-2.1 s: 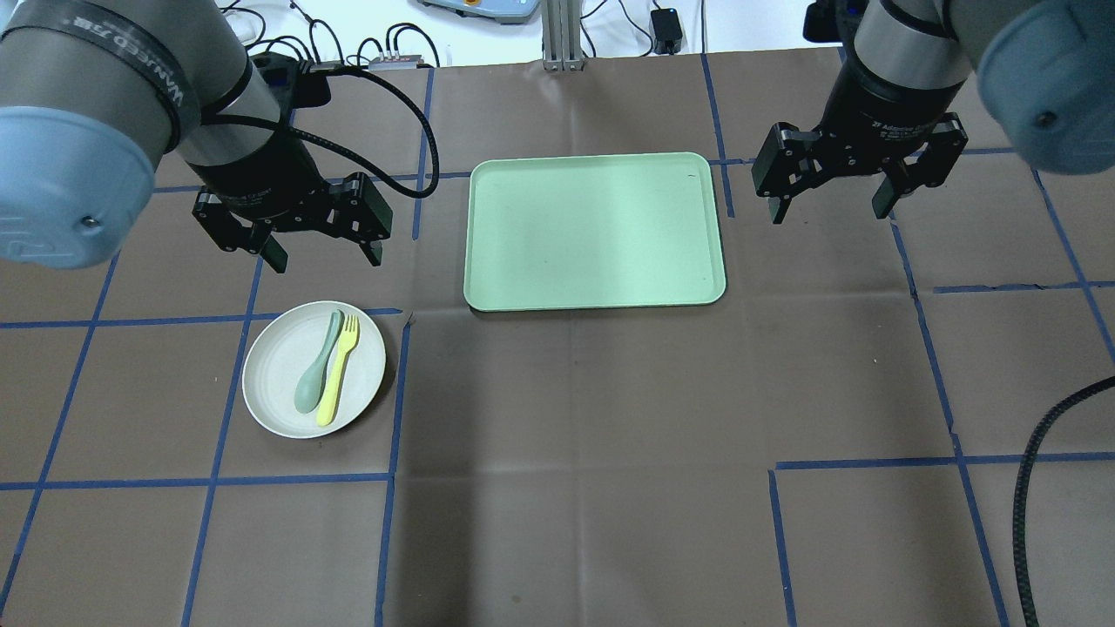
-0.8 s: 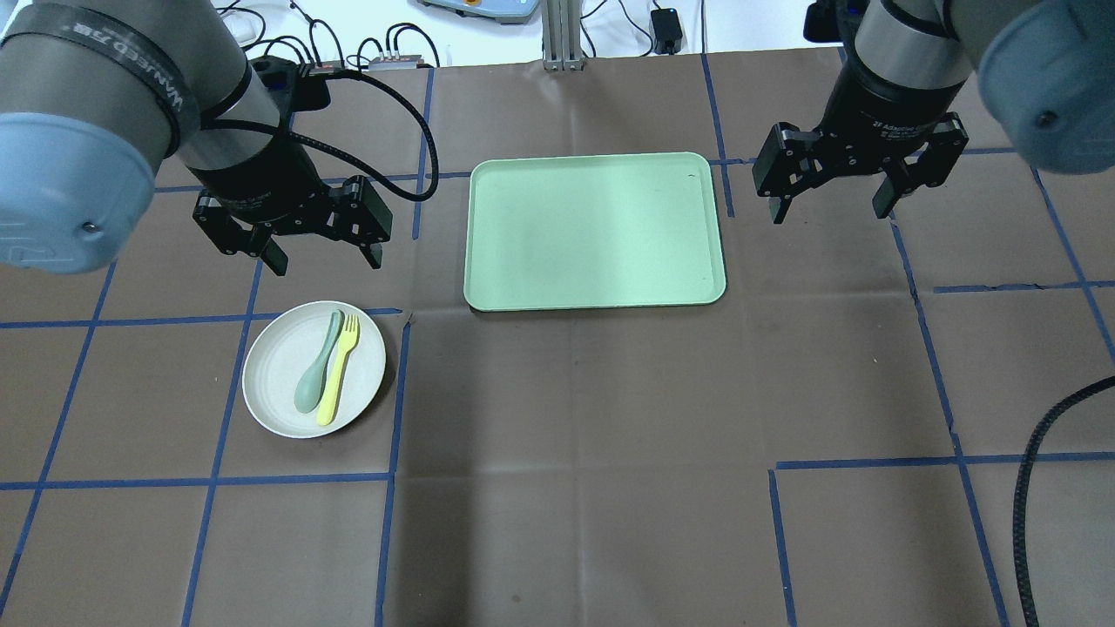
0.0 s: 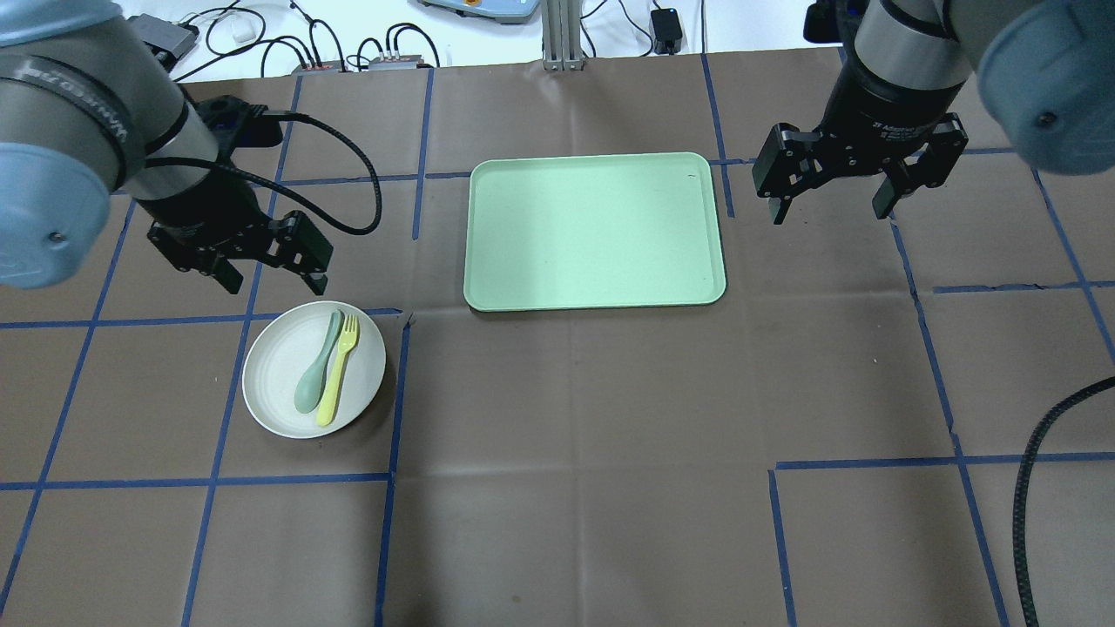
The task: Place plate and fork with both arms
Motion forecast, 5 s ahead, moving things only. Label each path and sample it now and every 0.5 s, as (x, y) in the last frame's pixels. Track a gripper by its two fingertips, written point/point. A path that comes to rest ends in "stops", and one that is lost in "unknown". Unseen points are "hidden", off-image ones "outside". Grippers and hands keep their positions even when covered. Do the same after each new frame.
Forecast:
white round plate: (314, 369) (314, 369) (314, 369) (314, 369) (314, 369) (314, 369) (314, 369) (315, 369) (319, 368) (327, 363) (347, 343)
yellow plastic fork: (338, 369) (338, 369) (338, 369) (338, 369) (338, 369) (338, 369) (338, 369) (340, 369) (343, 368) (351, 363) (370, 343)
grey-green spoon: (317, 364) (317, 364) (317, 364) (317, 364) (317, 364) (317, 364) (317, 364) (319, 364) (322, 363) (329, 357) (348, 339)
robot's left gripper: (255, 286)/(333, 286) (175, 316)/(247, 312) (177, 352)/(244, 351) (200, 370)/(256, 368) (210, 372)/(262, 367) (224, 376)/(258, 372) (240, 376)/(261, 373) (247, 376)/(263, 373) (255, 373)/(257, 373) (267, 363)/(269, 363) (277, 351)/(279, 351)

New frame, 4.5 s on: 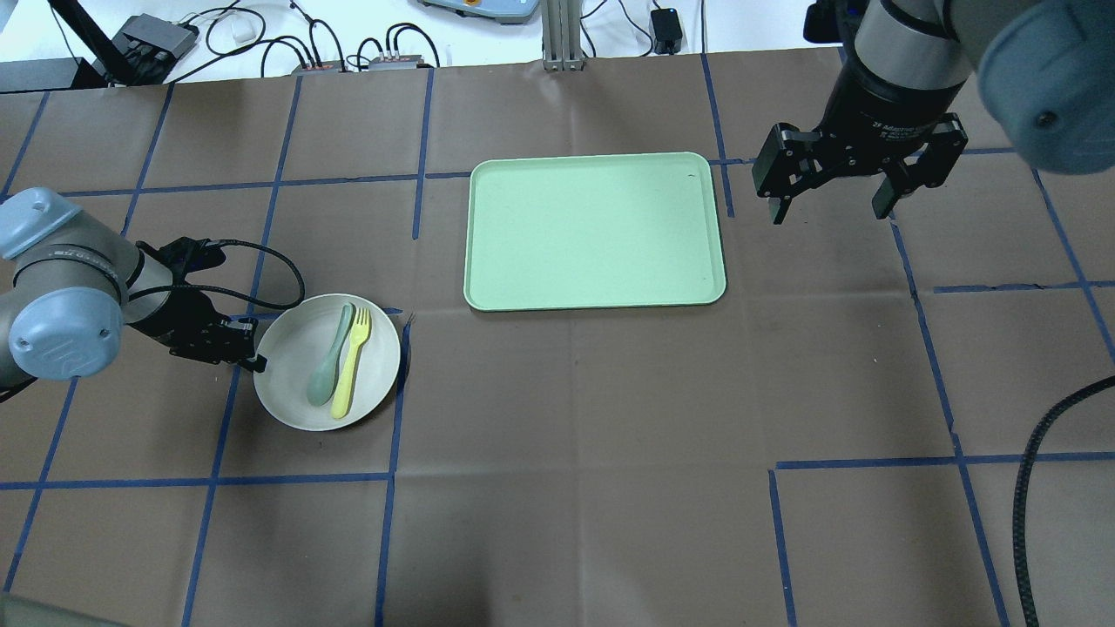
white round plate: (328, 362) (349, 341) (370, 320) (437, 280) (523, 240) (571, 240) stops
yellow plastic fork: (352, 362) (372, 341) (392, 319) (456, 278) (538, 237) (585, 237) (596, 240) stops
grey-green spoon: (329, 357) (350, 337) (370, 317) (434, 278) (518, 240) (566, 239) (577, 238) stops
robot's left gripper: (269, 362)/(271, 361) (278, 350)/(280, 349) (309, 333)/(311, 332) (372, 303)/(374, 302) (454, 268)/(456, 266) (505, 259)/(507, 258) (514, 256)/(516, 255) (514, 251)/(517, 250) (498, 251)/(525, 239) (415, 239)/(480, 224) (280, 290)/(366, 285)

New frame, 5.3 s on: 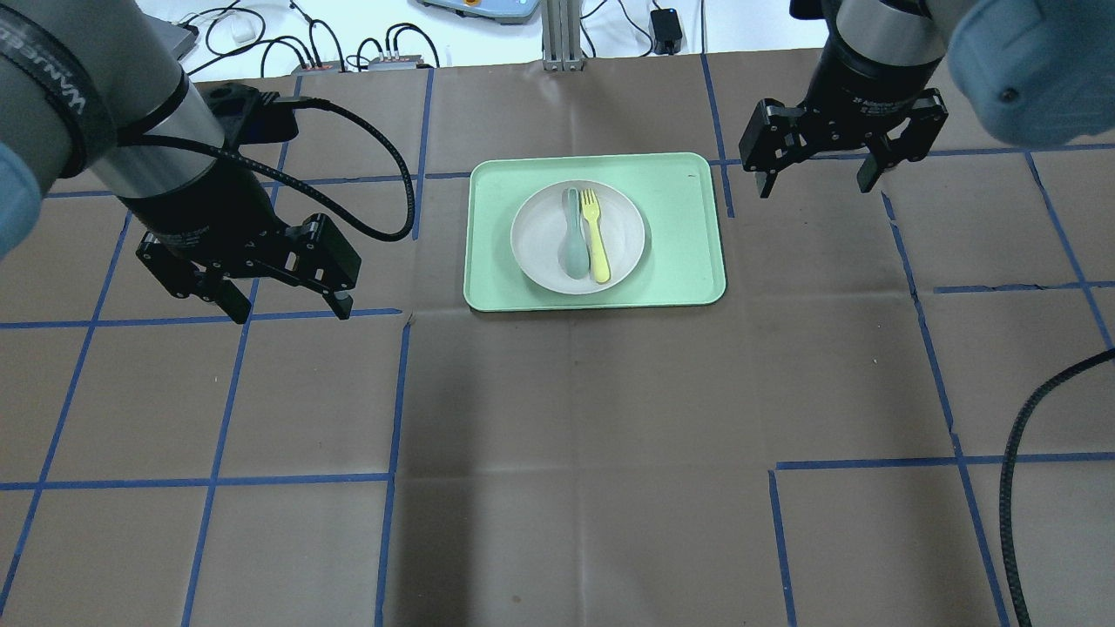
robot's left gripper: (252, 315)/(344, 310) (243, 309)/(336, 303) (209, 304)/(300, 292) (212, 301)/(301, 288) (210, 292)/(301, 283) (227, 288)/(318, 281) (241, 288)/(332, 283) stops
robot's right gripper: (764, 187)/(856, 182) (679, 144)/(764, 139) (585, 173)/(660, 169) (581, 202)/(647, 197) (578, 205)/(637, 201) (585, 215)/(629, 213) (591, 227)/(621, 225) (592, 234)/(618, 233) (592, 240)/(617, 238) stops

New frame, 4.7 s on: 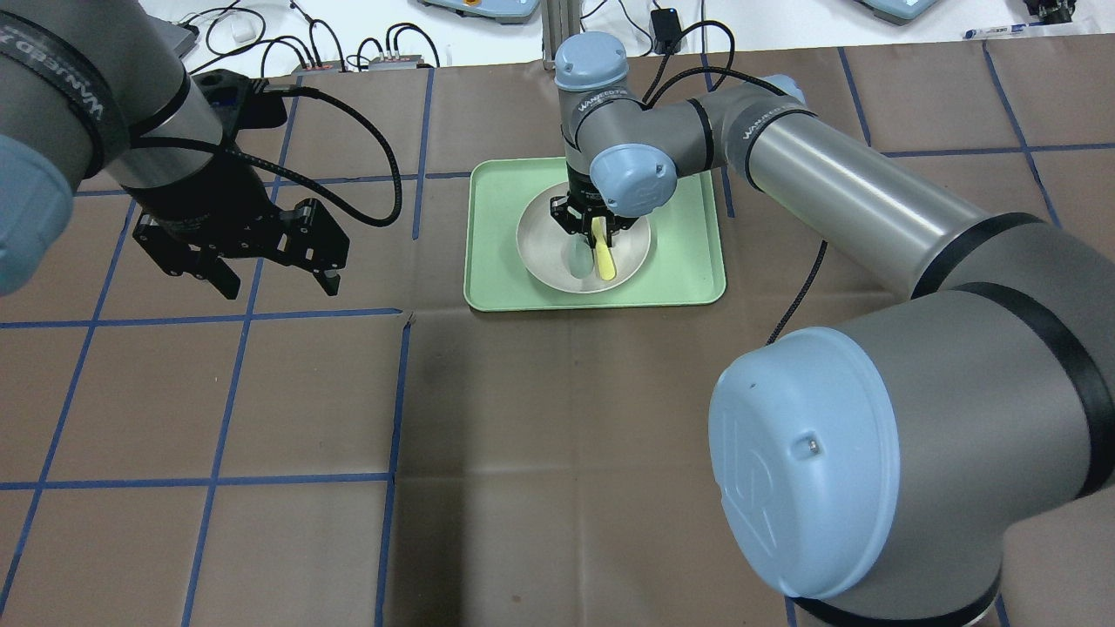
yellow plastic fork: (601, 233) (599, 222) (598, 210) (598, 198) (637, 189) (685, 200) (684, 210) (683, 216) stops
robot's right gripper: (595, 241)/(614, 240) (597, 239)/(608, 238) (595, 225)/(606, 224) (595, 204)/(606, 204) (634, 192)/(646, 192) (685, 206)/(696, 206) (682, 220)/(693, 221) (682, 219)/(694, 219) (672, 214)/(717, 216) (681, 200)/(746, 199) (740, 217)/(818, 213)

